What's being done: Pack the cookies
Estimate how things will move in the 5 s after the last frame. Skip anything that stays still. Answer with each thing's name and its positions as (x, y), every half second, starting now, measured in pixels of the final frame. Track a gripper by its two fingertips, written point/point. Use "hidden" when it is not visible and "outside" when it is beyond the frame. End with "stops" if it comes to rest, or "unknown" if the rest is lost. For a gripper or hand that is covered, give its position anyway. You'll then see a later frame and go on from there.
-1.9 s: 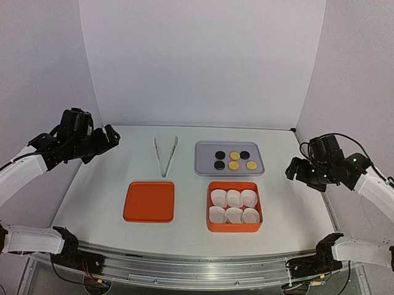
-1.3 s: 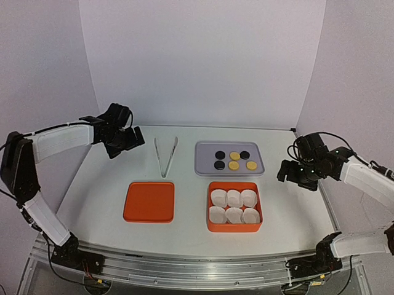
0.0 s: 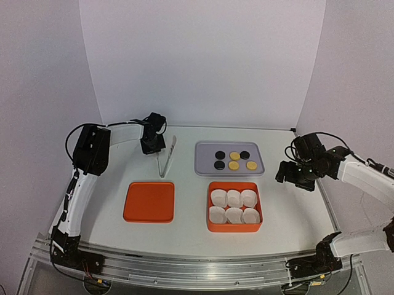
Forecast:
pink paw-tipped metal tongs: (164, 155) (168, 150) (183, 134) (195, 123) (198, 127) (200, 129) (201, 130) (215, 127) (237, 136) (262, 154) (260, 157)
robot's left gripper: (155, 151)/(156, 150) (163, 143)/(164, 143) (189, 115)/(189, 114) (199, 112)/(199, 111) (202, 115)/(202, 114) (201, 120)/(202, 120) (201, 122)/(202, 117) (199, 133)/(203, 117) (185, 137)/(196, 122) (177, 143)/(194, 131) (170, 150)/(191, 141)
robot's right gripper: (277, 177)/(298, 184) (265, 168)/(284, 175) (214, 158)/(223, 160) (198, 152)/(203, 153) (191, 144)/(195, 148) (190, 143)/(194, 148) (192, 144)/(194, 147) (202, 139)/(206, 142) (243, 143)/(250, 147) (261, 167)/(271, 168) (264, 173)/(274, 171)

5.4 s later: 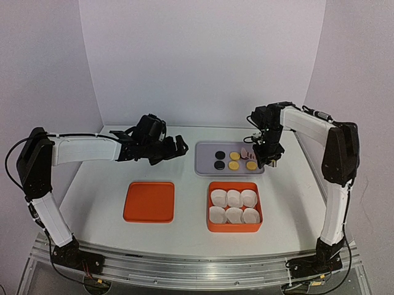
pink paw-tipped metal tongs: (257, 158) (257, 159) (256, 159) (256, 157) (256, 157) (260, 153) (260, 162) (259, 180) (264, 201) (266, 210) (265, 213)
dark round cookie: (244, 155) (244, 155) (244, 155) hidden (243, 155) hidden hidden hidden hidden hidden (247, 211)
robot's left gripper: (165, 156)/(187, 148) (164, 158)/(185, 150) (165, 158)/(187, 151) (167, 158)/(188, 150) (167, 158)/(188, 150) (166, 162)/(187, 155) (171, 159)/(191, 152) (179, 160)/(198, 155) (188, 170)/(206, 166) (191, 172)/(209, 168) (191, 172)/(210, 169)
robot's right gripper: (260, 167)/(268, 165) (261, 168)/(268, 164) (264, 165)/(270, 161) (262, 165)/(267, 161) (262, 165)/(266, 162) (264, 164)/(267, 162) (265, 168)/(269, 166) (262, 198)/(265, 196) (268, 215)/(272, 214) (270, 224)/(273, 222) (269, 225)/(273, 224)

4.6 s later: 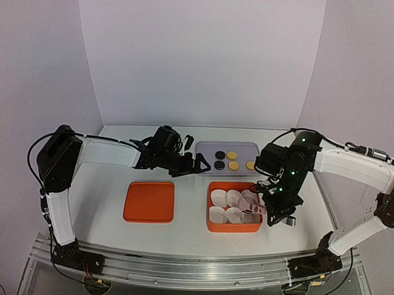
pink paw-tipped metal tongs: (266, 211) (265, 213) (265, 214) (266, 215) (266, 215) (267, 215) (266, 210) (256, 182) (240, 161) (233, 162) (232, 164)
robot's left gripper: (191, 172)/(209, 169) (191, 172)/(210, 169) (191, 172)/(210, 169) (191, 172)/(210, 169) (191, 172)/(210, 169) (191, 172)/(210, 169) (191, 173)/(210, 170) (191, 173)/(210, 170) (182, 171)/(203, 168) (175, 172)/(196, 169) (174, 173)/(195, 169)
robot's right gripper: (269, 224)/(273, 223) (269, 226)/(273, 225) (270, 226)/(274, 225) (271, 227)/(275, 226) (271, 227)/(275, 226) (270, 228)/(277, 226) (270, 227)/(277, 223) (259, 189)/(267, 186) (245, 168)/(253, 164) (237, 172)/(244, 167) (236, 173)/(243, 169)

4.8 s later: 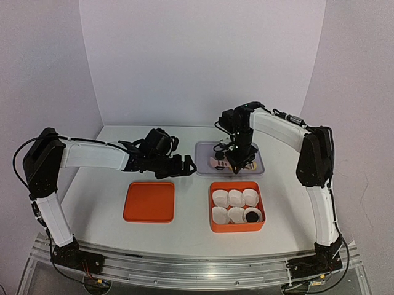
pink paw-tipped metal tongs: (232, 164) (232, 165) (231, 165) (236, 171) (245, 182) (254, 192) (257, 204) (258, 215) stops
dark round cookie: (219, 165) (219, 164) (219, 164) (222, 170) (227, 180) (233, 190) (234, 203) (237, 215) stops
robot's left gripper: (174, 173)/(195, 170) (174, 173)/(195, 170) (173, 173)/(195, 170) (173, 172)/(194, 169) (173, 171)/(195, 168) (179, 170)/(199, 167) (180, 176)/(200, 173) stops
robot's right gripper: (236, 172)/(243, 168) (236, 175)/(243, 171) (237, 174)/(242, 171) (238, 173)/(241, 171) (245, 169)/(248, 167) (259, 195)/(263, 193) (263, 215)/(266, 213) (263, 226)/(267, 224) (264, 227)/(267, 226) (264, 227)/(268, 225) (264, 224)/(268, 222)

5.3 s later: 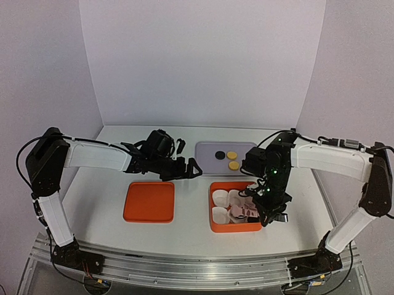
pink paw-tipped metal tongs: (257, 214) (256, 212) (256, 211) (254, 212) (253, 200) (251, 185) (243, 169) (231, 158) (228, 160) stops
robot's left gripper: (181, 176)/(201, 173) (181, 176)/(201, 173) (181, 176)/(201, 173) (181, 176)/(201, 173) (181, 176)/(201, 173) (181, 176)/(201, 173) (180, 175)/(200, 172) (177, 169)/(198, 166) (176, 170)/(197, 166) stops
robot's right gripper: (263, 225)/(268, 222) (262, 222)/(266, 220) (261, 222)/(266, 219) (260, 223)/(265, 220) (258, 224)/(266, 219) (256, 213)/(264, 209) (238, 172)/(246, 168) (234, 167)/(240, 164) stops

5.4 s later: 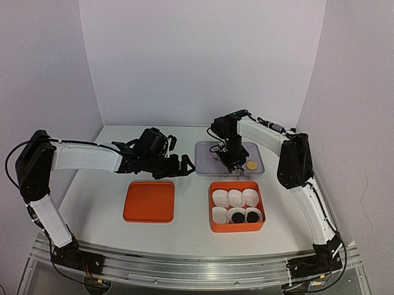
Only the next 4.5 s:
pink paw-tipped metal tongs: (227, 162) (227, 162) (229, 159) (238, 163) (250, 190) (247, 206) (247, 213) (246, 215) (245, 216) (243, 216)
robot's right gripper: (231, 172)/(238, 169) (233, 171)/(237, 169) (235, 167)/(238, 165) (244, 173)/(247, 172) (257, 202)/(260, 200) (255, 221)/(257, 219) (255, 226)/(257, 224) (254, 228)/(256, 226) (252, 228)/(255, 226) (250, 227)/(252, 225)

